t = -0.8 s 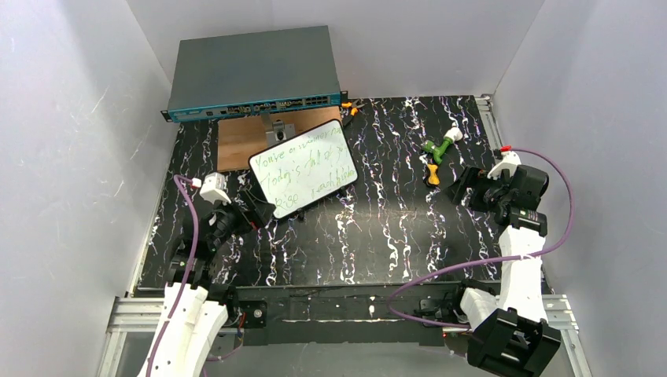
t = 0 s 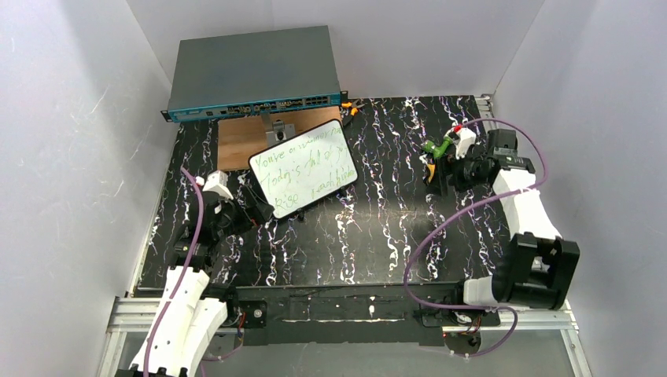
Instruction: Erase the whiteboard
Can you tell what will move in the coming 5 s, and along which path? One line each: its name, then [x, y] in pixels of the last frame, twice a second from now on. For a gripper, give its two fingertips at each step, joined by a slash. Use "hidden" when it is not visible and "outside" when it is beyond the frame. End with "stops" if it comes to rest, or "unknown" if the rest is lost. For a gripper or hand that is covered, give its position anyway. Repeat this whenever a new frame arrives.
whiteboard with green writing: [303, 169] [303, 169] [303, 169] [303, 169] [303, 169] [303, 169] [303, 168] [300, 162] [292, 156] [290, 156] [301, 163]
yellow and black eraser: [431, 175] [432, 175] [434, 175] [434, 177] [428, 182] [416, 188] [415, 189] [416, 188] [420, 186] [422, 187] [423, 194]
robot's left gripper: [247, 218]/[272, 207] [244, 219]/[270, 208] [245, 219]/[271, 209] [245, 220]/[271, 209] [248, 212]/[272, 199] [248, 199]/[267, 184] [266, 195]/[279, 188] [279, 189]/[281, 188] [276, 180]/[277, 180] [273, 174]/[274, 174] [272, 173]/[273, 173]
robot's right gripper: [427, 189]/[447, 183] [431, 176]/[445, 176] [429, 173]/[440, 174] [431, 175]/[435, 175] [423, 178]/[423, 178] [412, 187]/[412, 187] [411, 188]/[411, 188] [411, 188]/[411, 188] [414, 187]/[414, 187] [417, 187]/[417, 187] [420, 187]/[420, 187]

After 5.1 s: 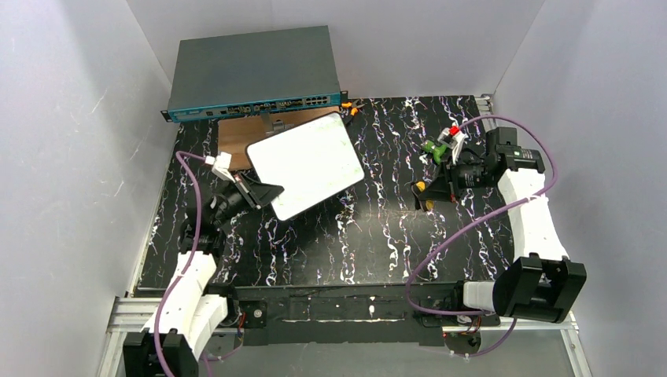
whiteboard with green writing: [305, 166] [349, 196] [366, 211] [373, 212] [375, 212] [375, 212] [377, 211] stops
yellow and black eraser: [423, 196] [423, 199] [413, 202] [398, 202] [370, 200] [352, 196] [349, 192] [350, 198] [353, 187] [350, 193] [352, 200]
robot's left gripper: [283, 187]/[283, 187] [321, 212]/[322, 212] [338, 224]/[340, 224] [348, 224]/[349, 224] [348, 223]/[350, 223] [349, 223]/[350, 223] [352, 222]/[354, 222] stops
robot's right gripper: [420, 195]/[420, 195] [420, 198]/[420, 198] [410, 203]/[410, 203] [399, 201]/[399, 201] [365, 198]/[365, 198] [347, 194]/[347, 194] [351, 187]/[351, 187] [350, 189]/[350, 189] [350, 188]/[350, 188] [354, 183]/[354, 183] [351, 199]/[351, 199]

